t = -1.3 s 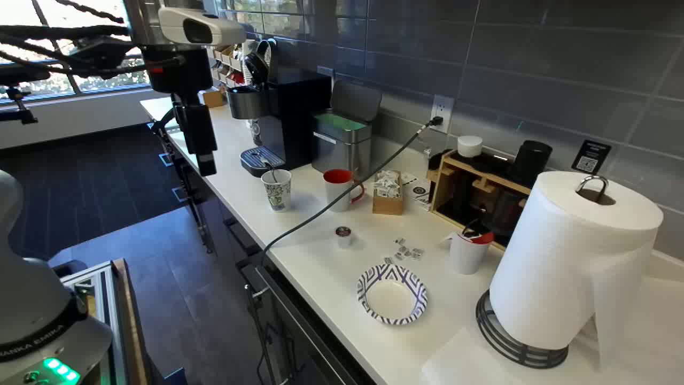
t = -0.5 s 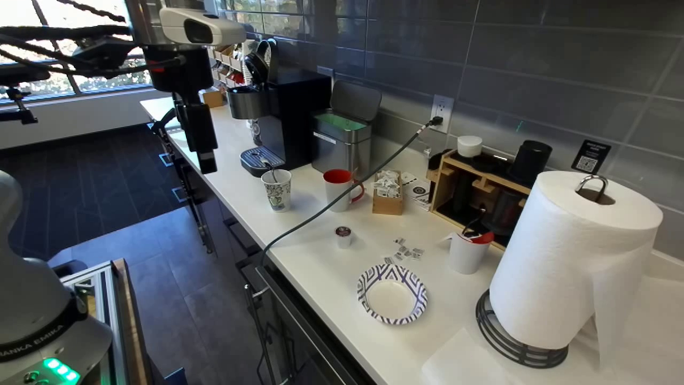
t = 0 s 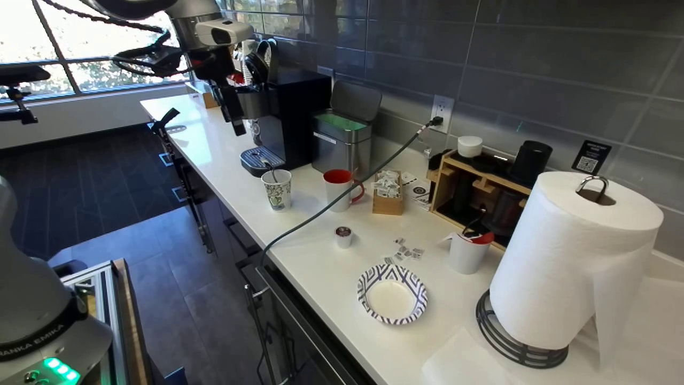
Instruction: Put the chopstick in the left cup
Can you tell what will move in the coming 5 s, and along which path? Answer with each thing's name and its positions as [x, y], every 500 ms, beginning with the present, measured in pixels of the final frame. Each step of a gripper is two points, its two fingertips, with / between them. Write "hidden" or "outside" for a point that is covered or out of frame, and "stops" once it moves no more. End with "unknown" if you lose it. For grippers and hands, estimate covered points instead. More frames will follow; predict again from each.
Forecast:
gripper: [242, 135]/[232, 123] [280, 145]/[270, 135] [287, 147]/[279, 138] [294, 167]/[297, 154] [328, 171]/[331, 154] [341, 171]/[341, 155] [345, 172]/[344, 157] [354, 175]/[352, 159] [354, 179]/[353, 168] stops

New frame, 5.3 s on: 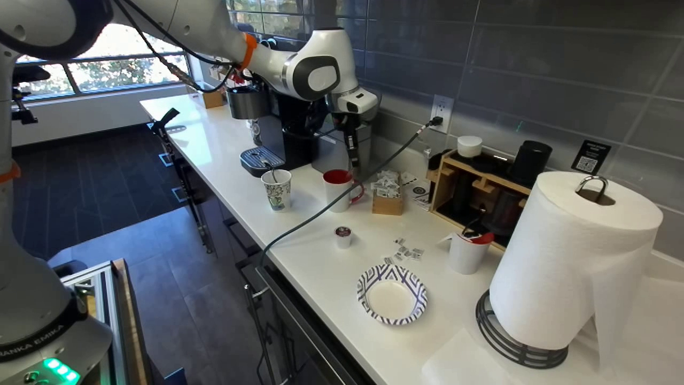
thin wooden chopstick: [346, 180] [333, 164] [320, 148] [308, 140] [297, 137] [290, 134] [284, 133] [283, 136] [284, 144] [280, 154] [281, 158]
gripper: [357, 166]/[357, 165] [355, 146]/[355, 145] [337, 129]/[337, 128] [311, 118]/[310, 117] [297, 123]/[297, 121] [297, 120]/[297, 119] [290, 112]/[289, 111] [282, 117]/[282, 116] [286, 125]/[285, 125] [281, 132]/[280, 131] [280, 136]/[279, 136]

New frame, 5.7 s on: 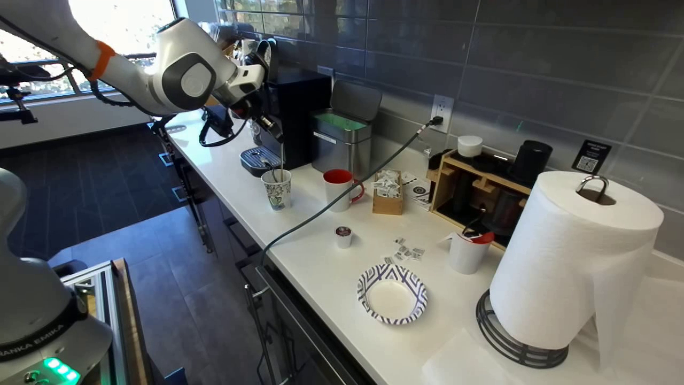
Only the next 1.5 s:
thin wooden chopstick: [282, 164] [284, 168] [286, 173] [287, 176]
gripper: [283, 141]/[282, 141] [288, 150]/[287, 150] [294, 154]/[284, 149] [295, 154]/[282, 140]

